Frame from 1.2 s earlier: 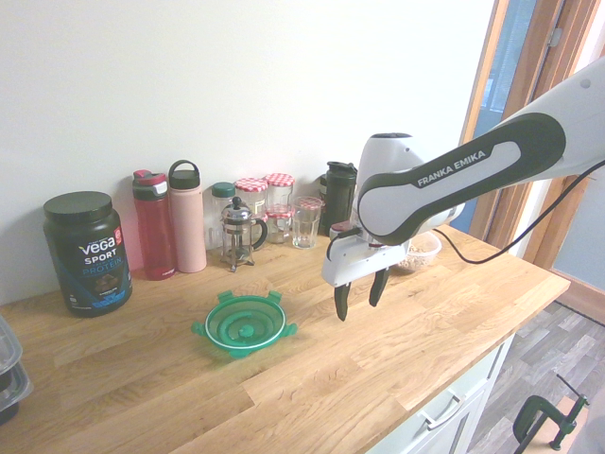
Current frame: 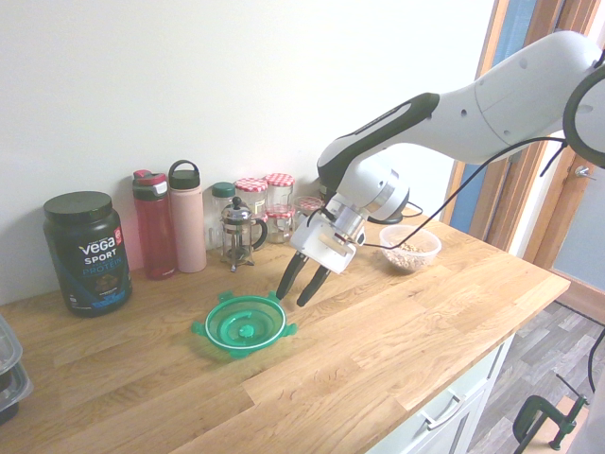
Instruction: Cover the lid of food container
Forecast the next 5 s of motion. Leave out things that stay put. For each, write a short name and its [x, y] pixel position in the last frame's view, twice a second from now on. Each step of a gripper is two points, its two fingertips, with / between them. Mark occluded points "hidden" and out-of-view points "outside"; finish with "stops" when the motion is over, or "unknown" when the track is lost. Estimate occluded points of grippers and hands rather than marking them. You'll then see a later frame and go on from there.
green plastic container lid: [245, 324] [243, 326] [241, 327] [236, 330] [257, 308] [291, 273] [354, 213] [393, 190] [428, 186] [447, 186] [433, 202]
black two-finger robot gripper: [279, 298]/[300, 305] [264, 305]/[288, 311] [250, 312]/[276, 316] [250, 320]/[269, 321] [274, 298]/[285, 299] [308, 261]/[314, 263] [366, 197]/[372, 196] [401, 171]/[406, 167] [428, 168]/[433, 163] [439, 170]/[442, 165] [422, 188]/[425, 183]

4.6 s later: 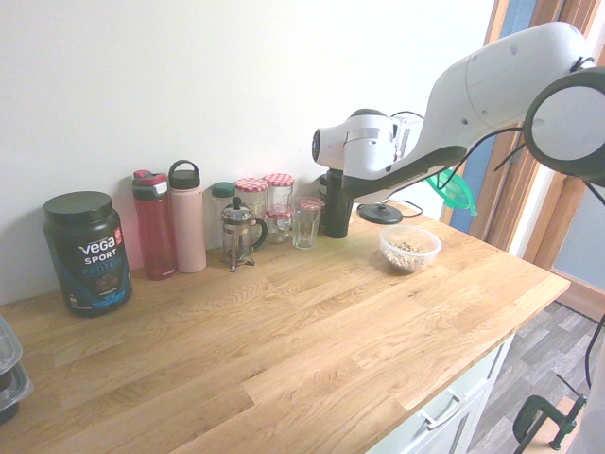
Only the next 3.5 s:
green plastic container lid: [450, 186] [430, 205] [425, 209] [422, 215] [420, 219] [415, 226] [411, 233] [408, 237]
black two-finger robot gripper: [441, 170]/[443, 166] [418, 191]/[421, 187] [412, 196]/[414, 191] [407, 203]/[410, 198] [402, 216]/[406, 202] [385, 226]/[397, 208] [368, 236]/[387, 214] [357, 242]/[380, 219]

